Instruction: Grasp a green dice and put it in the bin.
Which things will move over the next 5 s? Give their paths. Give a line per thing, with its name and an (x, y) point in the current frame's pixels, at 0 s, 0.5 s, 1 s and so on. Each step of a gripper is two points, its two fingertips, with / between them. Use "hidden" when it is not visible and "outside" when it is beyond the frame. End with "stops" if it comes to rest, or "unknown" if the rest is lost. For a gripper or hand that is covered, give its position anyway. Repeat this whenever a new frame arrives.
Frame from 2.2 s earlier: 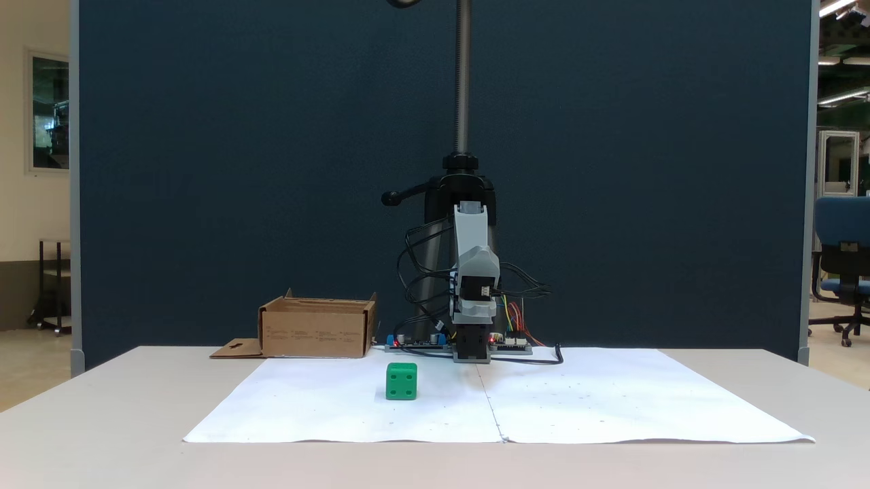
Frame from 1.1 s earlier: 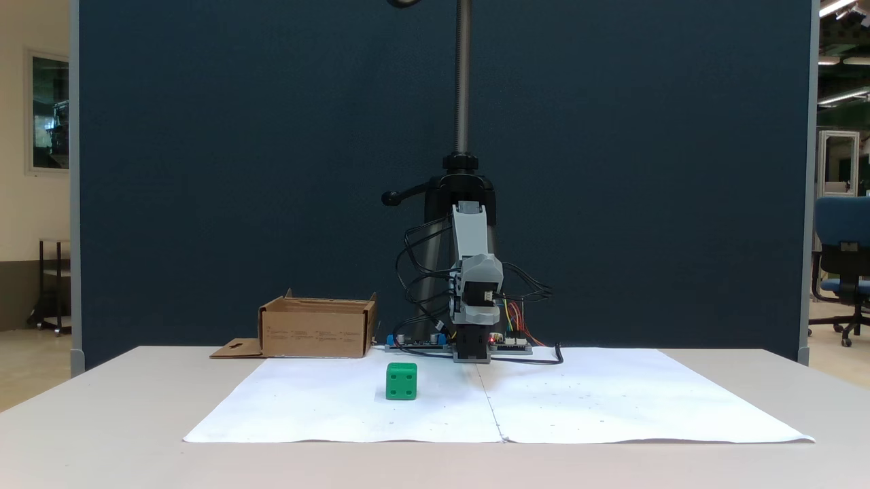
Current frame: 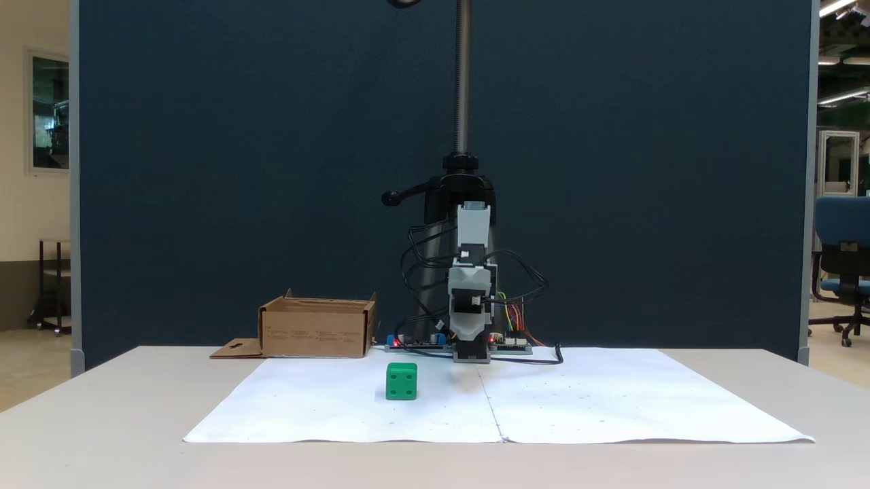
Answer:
gripper: (477, 257)/(476, 303) (472, 272)/(471, 307) (451, 296)/(454, 316) (421, 323)/(421, 333) (400, 344)/(400, 348) (407, 368)/(407, 366) (403, 379)/(403, 375) (399, 381)/(399, 378) (395, 385)/(397, 381) (395, 401)/(399, 394) (392, 405)/(397, 398)

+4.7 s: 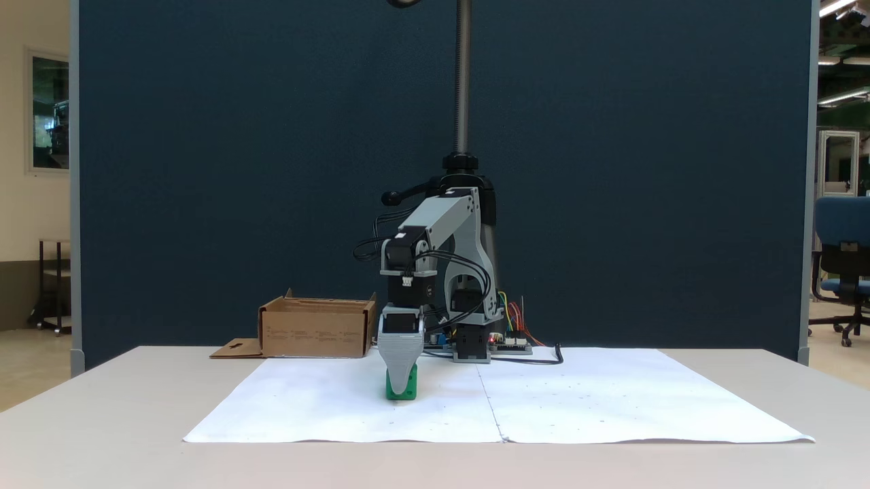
green dice: (401, 382) (401, 382) (401, 382) (402, 382) (402, 382) (352, 308) (319, 274) hidden hidden hidden hidden
gripper: (394, 402)/(399, 394) (391, 408)/(396, 401) (388, 408)/(393, 403) (389, 409)/(393, 403) (390, 408)/(394, 404) (328, 298)/(342, 310) (274, 247)/(288, 261) (278, 282)/(293, 292) (267, 274)/(293, 292) (260, 179)/(278, 219) (423, 150)/(431, 200)

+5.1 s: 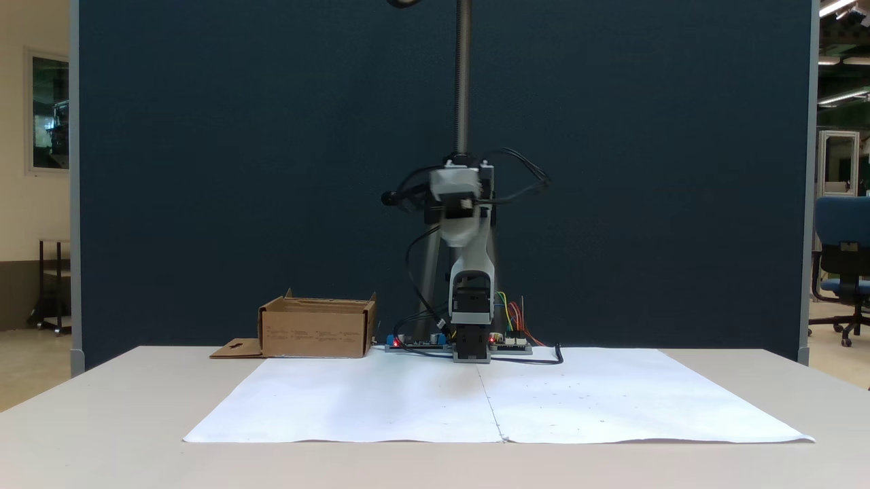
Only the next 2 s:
gripper: (456, 156)/(462, 205) (484, 288)/(486, 326) (482, 309)/(484, 348) (482, 266)/(484, 310) (485, 261)/(488, 306)

